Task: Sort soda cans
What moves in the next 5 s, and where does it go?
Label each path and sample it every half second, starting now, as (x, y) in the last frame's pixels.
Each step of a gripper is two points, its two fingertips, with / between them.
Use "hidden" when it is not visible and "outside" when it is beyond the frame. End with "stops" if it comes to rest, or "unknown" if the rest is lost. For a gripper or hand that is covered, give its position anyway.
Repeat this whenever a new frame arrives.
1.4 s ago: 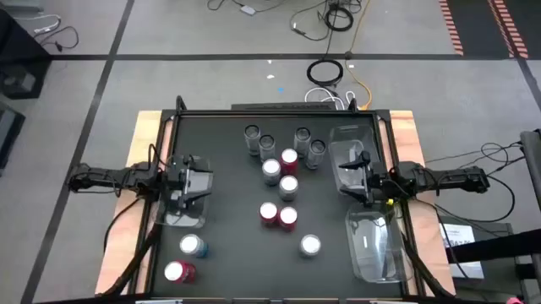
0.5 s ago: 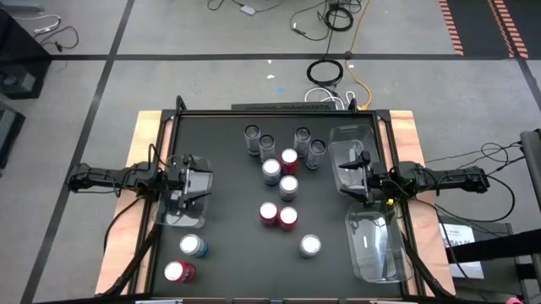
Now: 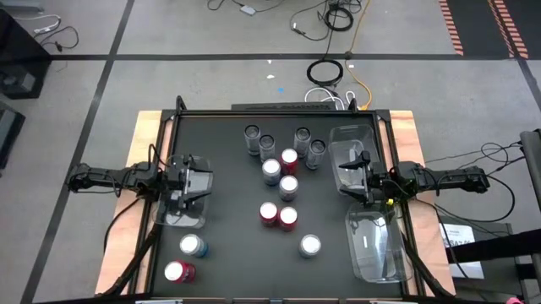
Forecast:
robot's left gripper: (214, 174)/(211, 195) (214, 174)/(211, 195) (214, 174)/(211, 195) (214, 174)/(211, 195) (214, 174)/(211, 195) (214, 174)/(211, 195) (213, 171)/(212, 191) (210, 163)/(209, 180) (199, 137)/(204, 155) (191, 148)/(199, 166) (180, 165)/(191, 176)

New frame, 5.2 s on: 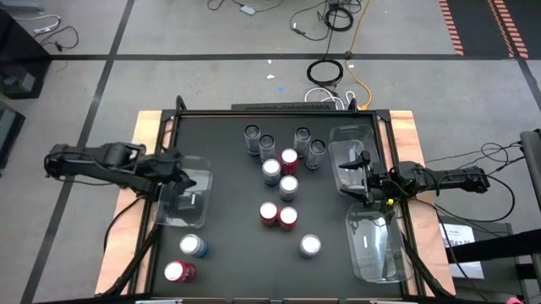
clear plastic bin: (184, 192) (184, 192) (184, 192) (184, 192) (186, 189) (195, 176) (206, 156) (211, 146) (212, 150) stops
robot's left gripper: (187, 175)/(198, 184) (195, 182)/(208, 191) (203, 186)/(216, 195) (203, 189)/(216, 197) (208, 192)/(211, 192) (217, 180)/(217, 180) (227, 148)/(227, 148) (230, 140)/(230, 140) (234, 144)/(236, 144) (233, 146)/(235, 146) (233, 149)/(238, 148)

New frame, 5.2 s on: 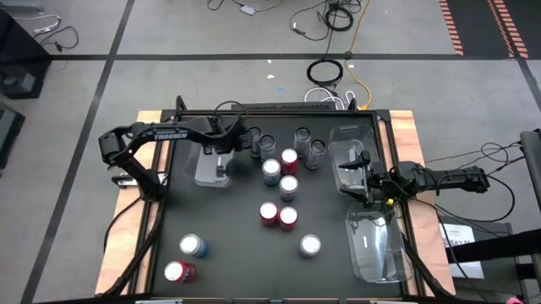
robot's left gripper: (232, 149)/(239, 148) (234, 152)/(241, 151) (225, 148)/(232, 148) (222, 169)/(226, 175) (235, 173)/(238, 181) (239, 188)/(240, 197) (245, 192)/(245, 202) (224, 173)/(225, 183) (206, 154)/(208, 163) (200, 144)/(204, 153) (200, 144)/(204, 153)
robot's right gripper: (340, 189)/(338, 167) (340, 189)/(338, 167) (340, 189)/(338, 167) (340, 189)/(338, 167) (340, 189)/(338, 167) (340, 189)/(338, 167) (341, 181)/(340, 162) (339, 163)/(344, 144) (315, 153)/(330, 138) (332, 165)/(354, 163) (354, 156)/(376, 156)

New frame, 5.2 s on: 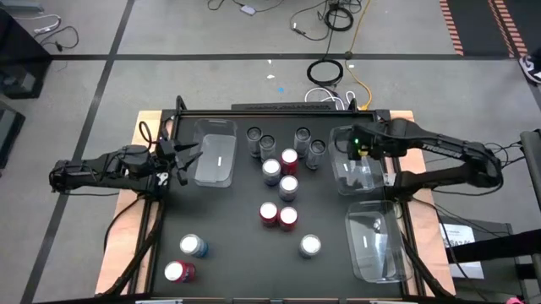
clear plastic bin: (354, 160) (354, 160) (353, 159) (349, 158) (345, 157) (340, 157) stops
robot's right gripper: (358, 154)/(379, 153) (360, 157)/(380, 155) (366, 160)/(378, 159) (371, 159)/(372, 159) (363, 159)/(363, 159) (359, 160)/(359, 160) (355, 159)/(355, 159) (354, 158)/(354, 158) (353, 157)/(356, 157) (350, 130)/(356, 131) (314, 91)/(318, 89)

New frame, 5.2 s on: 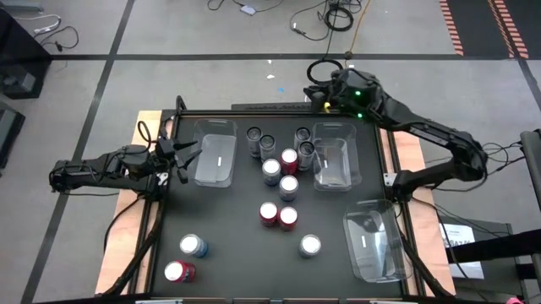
slim silver can: (301, 143) (301, 143) (301, 143) (301, 143) (301, 143) (301, 143) (300, 142) (297, 135) (308, 119) (340, 123) (349, 132)
robot's right gripper: (303, 89)/(308, 88) (300, 105)/(307, 104) (299, 111)/(315, 109) (291, 104)/(307, 98) (294, 128)/(311, 118) (294, 141)/(311, 131) (298, 142)/(310, 134) (297, 139)/(308, 132) (309, 113)/(321, 108) (342, 124)/(355, 120) (339, 134)/(352, 132)

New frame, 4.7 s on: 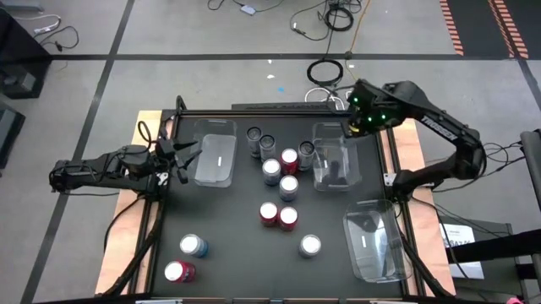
slim silver can: (352, 131) (348, 133) (344, 136) (342, 137) (342, 137) (342, 136) (341, 138) (338, 144) (336, 149) stops
robot's right gripper: (353, 134)/(366, 130) (339, 137)/(352, 134) (340, 133)/(352, 130) (338, 133)/(354, 129) (339, 126)/(356, 123) (318, 103)/(333, 101) (299, 129)/(312, 124) (302, 143)/(315, 136) (300, 153)/(312, 144) (303, 149)/(315, 140) (304, 146)/(316, 137)

